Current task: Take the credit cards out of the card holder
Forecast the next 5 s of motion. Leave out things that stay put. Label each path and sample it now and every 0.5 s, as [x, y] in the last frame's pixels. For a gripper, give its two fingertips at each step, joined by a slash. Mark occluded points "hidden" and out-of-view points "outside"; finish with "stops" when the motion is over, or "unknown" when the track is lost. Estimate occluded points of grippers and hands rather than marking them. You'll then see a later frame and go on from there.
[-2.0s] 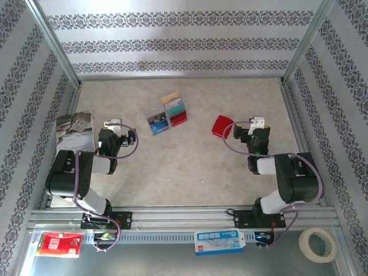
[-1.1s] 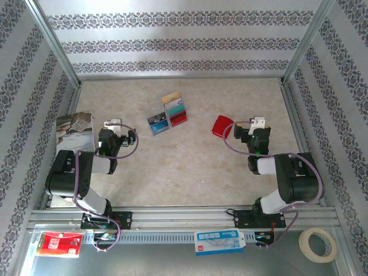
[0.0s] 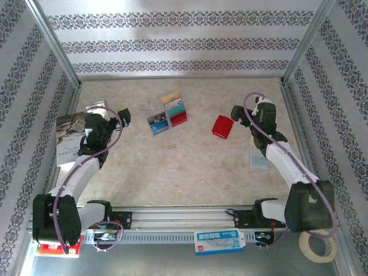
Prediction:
red card holder: [223, 126] [223, 126] [217, 131] [186, 154] [186, 154] [186, 154] [185, 153] [183, 152] [178, 151] [172, 150] [168, 149]
robot's left gripper: [106, 112]/[125, 108] [132, 122]/[145, 117] [147, 126]/[160, 121] [148, 130]/[162, 124] [166, 148]/[176, 143] [173, 156]/[180, 152] [179, 155]/[182, 153] [178, 150]/[178, 150] [161, 145]/[161, 145] [165, 146]/[169, 147] [175, 149]/[186, 150]
robot's right gripper: [236, 109]/[254, 114] [218, 113]/[230, 118] [206, 124]/[219, 128] [177, 146]/[188, 149] [192, 147]/[195, 148] [192, 152]/[194, 152] [192, 152]/[194, 152] [196, 149]/[201, 151] [208, 131]/[219, 134] [223, 134]/[233, 138] [223, 135]/[234, 139]

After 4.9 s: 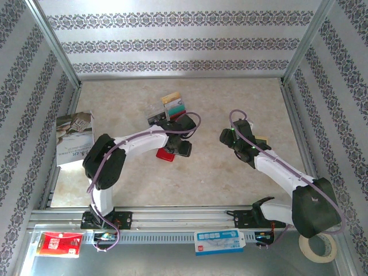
red card holder: [168, 149] [168, 149] [168, 149] [173, 153] [179, 156] [181, 156] stops
robot's left gripper: [177, 150]/[187, 152] [150, 135]/[164, 131] [130, 141]/[146, 131] [134, 143]/[148, 132] [150, 146]/[162, 136] [166, 154]/[174, 149] [171, 155]/[176, 152] [174, 157]/[178, 155] [178, 155]/[178, 154] stops
robot's right gripper: [224, 135]/[235, 139] [201, 141]/[211, 143] [169, 146]/[179, 146] [170, 149]/[180, 146] [182, 151]/[192, 149] [184, 150]/[190, 151] [188, 155]/[190, 155] [187, 155]/[190, 155] [188, 154]/[191, 155] [182, 152]/[187, 153] [184, 153]/[189, 153]

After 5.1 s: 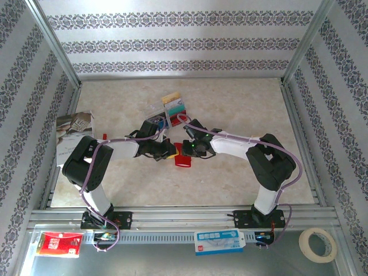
red card holder: [183, 155] [183, 155] [183, 155] [182, 154] [178, 153] [172, 153] [175, 153] [177, 153] stops
robot's left gripper: [178, 154]/[178, 154] [178, 154]/[178, 154] [178, 155]/[178, 154] [166, 149]/[175, 146] [151, 137]/[166, 132] [147, 133]/[164, 127] [155, 137]/[170, 132] [177, 144]/[181, 143] [187, 148]/[187, 148] stops
robot's right gripper: [184, 153]/[189, 153] [194, 155]/[196, 155] [192, 156]/[196, 156] [193, 153]/[193, 153] [186, 145]/[186, 145] [180, 144]/[180, 144] [184, 143]/[184, 143] [197, 148]/[197, 148] [199, 146]/[202, 146] [196, 141]/[198, 141] [194, 150]/[194, 150]

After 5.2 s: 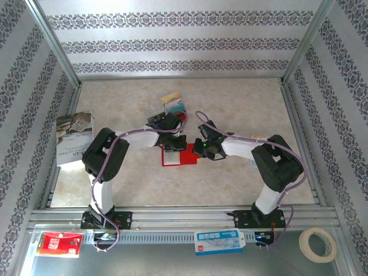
robot's left gripper: [186, 149]/[186, 149] [167, 149]/[175, 147] [168, 156]/[173, 154] [172, 155]/[176, 154] [179, 155]/[183, 153] [186, 150]/[190, 147] [178, 140]/[184, 136] [156, 142]/[163, 137] [161, 147]/[167, 143] [167, 153]/[171, 151] [169, 157]/[172, 155]
robot's right gripper: [194, 152]/[195, 152] [194, 153]/[195, 153] [194, 153]/[194, 153] [194, 153]/[194, 153] [194, 153]/[194, 153] [197, 150]/[197, 150] [194, 141]/[197, 142] [174, 148]/[182, 148] [178, 155]/[184, 155] stops

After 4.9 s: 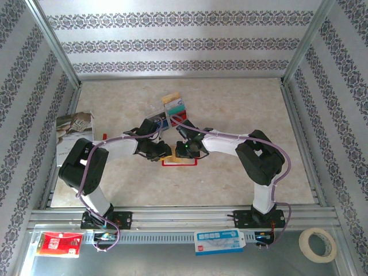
gold credit card: [175, 154] [175, 154] [176, 154] [179, 154] [179, 153] [180, 153] [186, 152] [189, 152] stops
robot's left gripper: [168, 157]/[172, 155] [170, 157]/[173, 155] [171, 157]/[174, 156] [175, 156]/[177, 155] [175, 154]/[178, 152] [174, 154]/[179, 152] [183, 152]/[189, 151] [188, 147]/[194, 144] [184, 149]/[186, 147] [182, 153]/[185, 151] [183, 153]/[185, 151]
robot's right gripper: [179, 155]/[182, 156] [179, 155]/[182, 156] [179, 155]/[182, 155] [184, 151]/[188, 152] [187, 146]/[190, 148] [187, 147]/[191, 149] [193, 141]/[196, 143] [199, 139]/[202, 140] [191, 146]/[193, 147] [193, 150]/[196, 151] [191, 151]/[194, 151]

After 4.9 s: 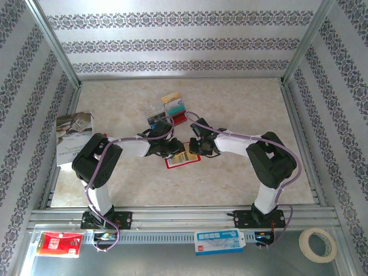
gold credit card: [190, 151] [190, 151] [188, 152] [186, 152] [183, 152] [183, 153] [182, 153] [181, 153] [173, 143] [176, 127] [179, 121]
robot's left gripper: [182, 153]/[185, 151] [183, 152]/[185, 151] [183, 153]/[185, 152] [183, 153]/[184, 153] [178, 154]/[178, 154] [178, 155]/[178, 155] [177, 154]/[179, 153] [178, 152]/[179, 152] [169, 143]/[169, 143] [174, 127]/[174, 127] [177, 122]/[177, 122]
robot's right gripper: [192, 151]/[195, 151] [191, 151]/[194, 151] [191, 151]/[194, 151] [191, 151]/[194, 151] [192, 151]/[194, 151] [188, 146]/[190, 147] [186, 152]/[188, 152] [185, 152]/[187, 153] [185, 143]/[190, 145] [181, 120]/[185, 123] [181, 111]/[183, 113]

